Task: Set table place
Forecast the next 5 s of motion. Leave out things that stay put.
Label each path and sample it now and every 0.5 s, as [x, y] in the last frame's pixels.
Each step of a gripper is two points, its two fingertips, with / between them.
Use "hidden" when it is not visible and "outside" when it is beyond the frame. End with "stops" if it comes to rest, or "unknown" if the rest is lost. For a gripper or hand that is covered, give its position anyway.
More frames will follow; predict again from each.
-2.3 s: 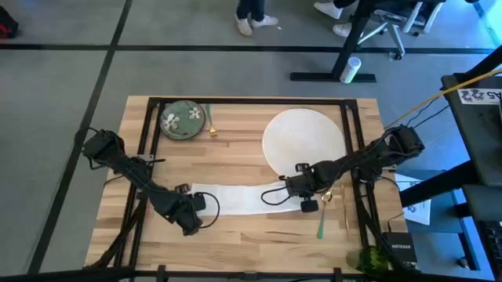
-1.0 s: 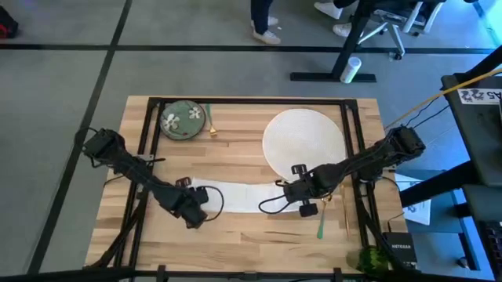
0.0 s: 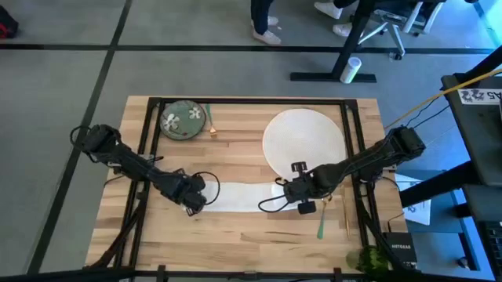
left gripper: [191, 197]/[188, 191] [188, 206]/[187, 200] [192, 202]/[189, 187] [196, 200]/[192, 183] [194, 198]/[191, 186] [192, 198]/[190, 190] [190, 202]/[189, 197] [188, 206]/[187, 201] stops
right gripper: [298, 192]/[297, 188] [298, 192]/[297, 188] [297, 191]/[296, 187] [297, 191]/[296, 187] [297, 191]/[296, 187] [297, 191]/[296, 187] [297, 192]/[296, 187] [294, 196]/[292, 183] stops

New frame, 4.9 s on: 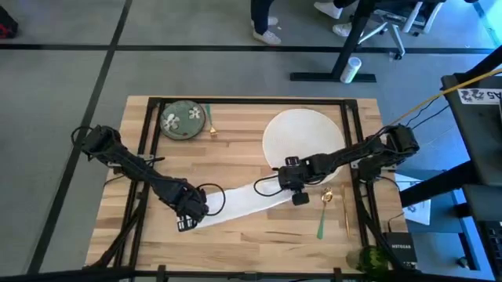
white cloth napkin: [238, 202] [236, 204] [234, 206] [232, 201] [233, 187] [234, 172] [237, 164] [239, 162] [243, 171] [243, 177] [242, 183]
left gripper: [188, 207]/[187, 202] [187, 210]/[186, 205] [183, 216]/[181, 212] [180, 209]/[178, 206] [180, 192]/[179, 188] [184, 177]/[182, 174] [189, 170]/[187, 167] [193, 164]/[192, 161] [198, 167]/[196, 164] [196, 170]/[195, 167] [194, 173]/[192, 170]
right gripper: [292, 186]/[290, 179] [287, 186]/[285, 182] [286, 183]/[284, 179] [284, 177]/[282, 173] [282, 166]/[281, 163] [283, 156]/[282, 153] [287, 155]/[287, 152] [291, 159]/[291, 156] [290, 171]/[290, 168] [291, 177]/[291, 174] [292, 181]/[292, 178]

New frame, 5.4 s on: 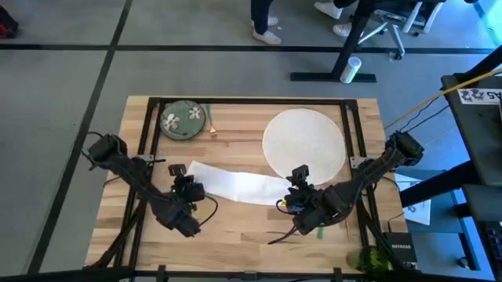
white cloth napkin: [241, 186] [240, 188] [238, 192] [235, 196] [232, 201] stops
left gripper: [192, 175]/[191, 172] [192, 190]/[190, 187] [191, 204]/[189, 201] [194, 215]/[192, 212] [191, 223]/[190, 219] stops
right gripper: [293, 183]/[293, 180] [293, 183]/[293, 180] [293, 183]/[293, 179] [293, 183]/[293, 179] [293, 183]/[293, 179] [290, 187]/[291, 179] [284, 195]/[282, 182] [274, 191]/[268, 178] [270, 189]/[262, 177] [268, 186]/[264, 180] [269, 184]/[267, 181]

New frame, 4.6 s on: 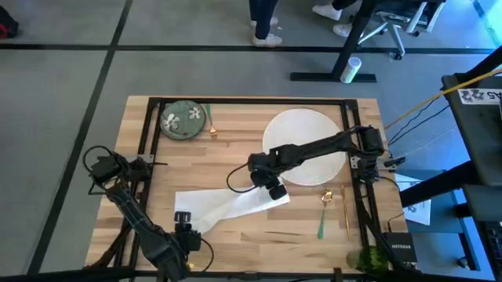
white cloth napkin: [230, 205] [230, 204] [231, 202] [233, 208] [235, 213] [235, 216] stops
left gripper: [191, 226]/[190, 222] [191, 222]/[189, 219] [191, 216]/[189, 213] [194, 219]/[192, 216] [197, 222]/[195, 219] [198, 224]/[196, 221] [198, 229]/[193, 223] [196, 237]/[189, 226] [198, 232]/[191, 219] [201, 224]/[194, 210] [204, 216]/[196, 201]
right gripper: [267, 185]/[264, 181] [270, 184]/[267, 181] [275, 186]/[272, 183] [279, 199]/[277, 196] [283, 213]/[282, 210] [284, 214]/[282, 209] [287, 216]/[281, 204] [290, 216]/[283, 200] [292, 217]/[284, 201] [293, 218]/[284, 204] [297, 221]/[288, 207]

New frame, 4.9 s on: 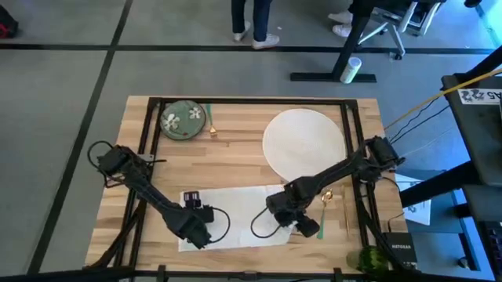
left gripper: [204, 217]/[197, 202] [202, 214]/[195, 199] [201, 213]/[195, 197] [199, 215]/[195, 198] [198, 217]/[195, 198] [198, 215]/[196, 195] [198, 215]/[196, 196] [198, 213]/[196, 196] [198, 211]/[196, 198] [198, 208]/[197, 199] [198, 206]/[197, 201]
right gripper: [294, 219]/[285, 205] [303, 226]/[293, 212] [301, 224]/[292, 209] [294, 218]/[286, 202] [289, 216]/[282, 199] stops

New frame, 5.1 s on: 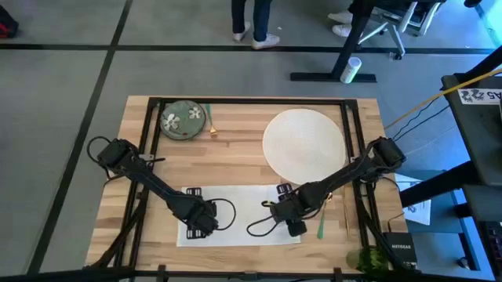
white cloth napkin: [238, 215] [238, 215] [238, 215] [238, 215] [238, 213] [238, 210] [236, 203] [235, 197] [234, 191] [233, 192] [233, 198]
left gripper: [198, 205]/[197, 201] [198, 205]/[197, 201] [198, 205]/[197, 201] [198, 205]/[197, 201] [198, 204]/[197, 200] [194, 200]/[194, 196] [189, 194]/[189, 190] [187, 190]/[185, 187] [184, 186]/[182, 183] [183, 189]/[181, 186] [184, 195]/[182, 192]
right gripper: [288, 213]/[283, 197] [286, 208]/[283, 197] [285, 203]/[283, 198] [285, 203]/[285, 199] [286, 201]/[285, 198] [286, 198]/[285, 194] [284, 192]/[284, 188] [284, 187]/[283, 184] [283, 182]/[282, 179] [282, 186]/[282, 183] [282, 195]/[282, 192]

